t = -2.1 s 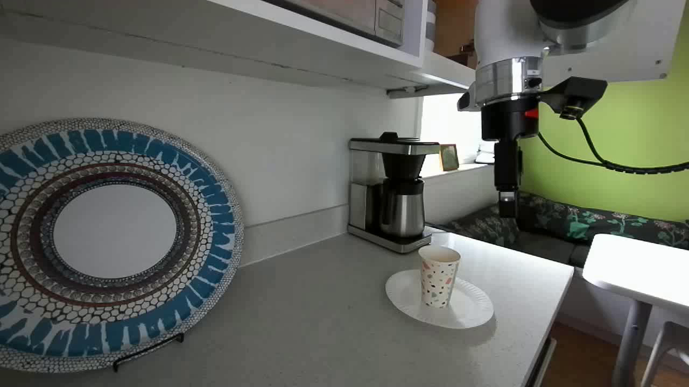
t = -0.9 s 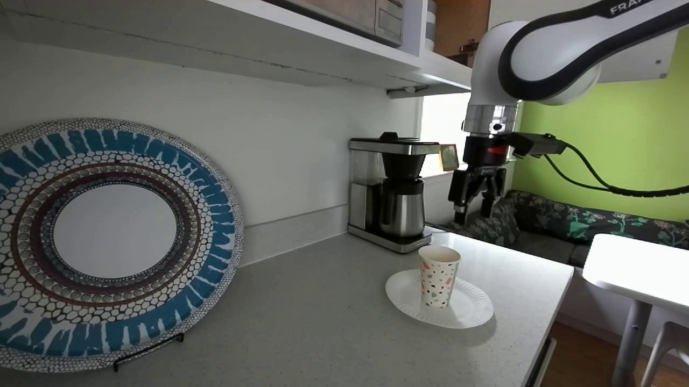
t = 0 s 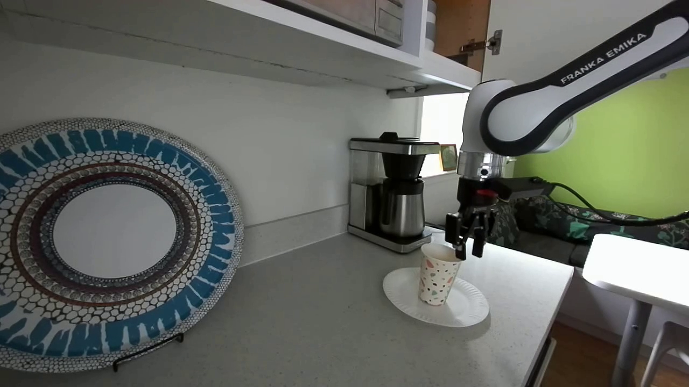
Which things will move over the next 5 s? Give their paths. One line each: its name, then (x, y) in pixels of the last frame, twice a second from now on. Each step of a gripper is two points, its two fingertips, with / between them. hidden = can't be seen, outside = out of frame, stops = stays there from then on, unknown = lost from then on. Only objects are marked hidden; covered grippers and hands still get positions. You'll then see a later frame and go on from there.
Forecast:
speckled paper cup: (438, 273) (417, 268) (416, 268) (417, 268) (420, 267) (439, 254) (458, 241) (487, 233) (520, 238) (527, 246) (525, 253)
white paper plate: (436, 297) (419, 291) stops
gripper: (477, 255)/(460, 260) (475, 255)/(454, 260) (465, 249)/(438, 251) (454, 248)/(424, 246) (448, 262)/(430, 262) (439, 261)/(438, 261) (450, 237)/(449, 237) (507, 228)/(506, 227) (540, 233)/(538, 233) (545, 241)/(542, 241) (543, 222)/(521, 218)

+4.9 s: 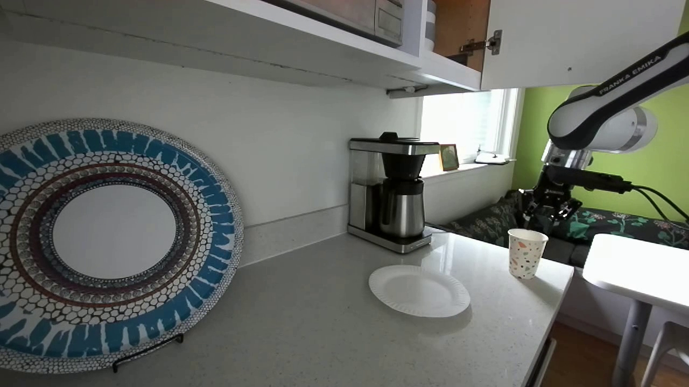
gripper: (546, 232)/(528, 229) (526, 203)/(493, 194) (486, 226)/(456, 211) (478, 249)/(448, 234) (478, 247)/(448, 232) (478, 262)/(449, 246) (471, 269)/(446, 256) (463, 277)/(438, 262) (456, 282)/(436, 271) (448, 281)/(443, 278) (445, 279)/(445, 279)

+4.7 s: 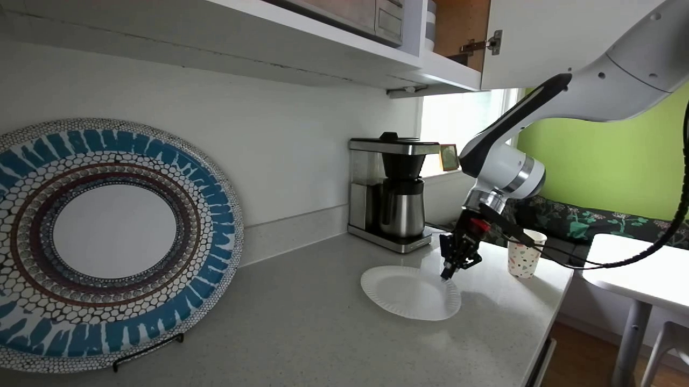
white paper plate: (410, 292) (409, 283) (408, 274) (425, 255) (448, 239) (468, 213) (486, 181) (497, 164) (507, 149) (521, 112) (531, 62)
gripper: (446, 280)/(445, 279) (444, 277)/(444, 276) (441, 245)/(440, 245) (453, 222)/(453, 222) (475, 200)/(475, 200) (496, 173)/(495, 173) (517, 139)/(517, 139) (531, 122)/(531, 122) (533, 116)/(533, 116) (566, 68)/(566, 68) (576, 15)/(576, 15)

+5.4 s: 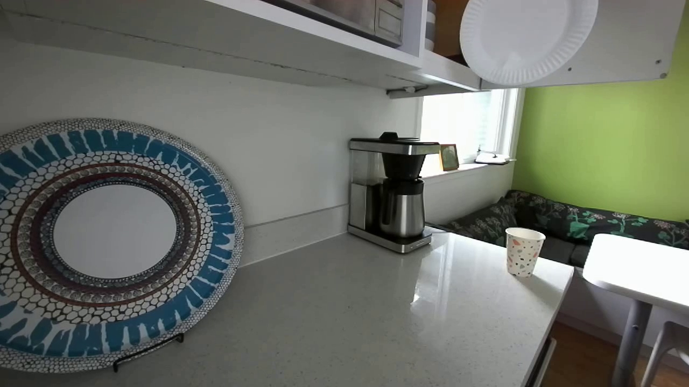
white paper plate: (529, 20) (493, 2) (456, 2) (444, 3) (431, 3) (425, 3) (423, 2) hidden hidden (423, 2) (423, 2)

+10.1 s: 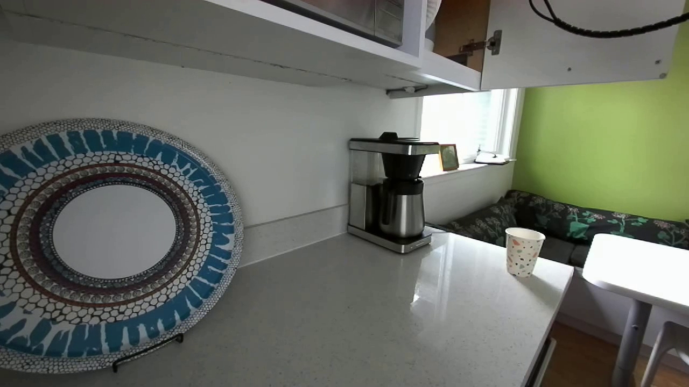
gripper: outside (422, 4)/(422, 4) (412, 6)/(412, 6) outside outside outside outside outside outside (603, 32)/(579, 26) (606, 38)/(580, 31)

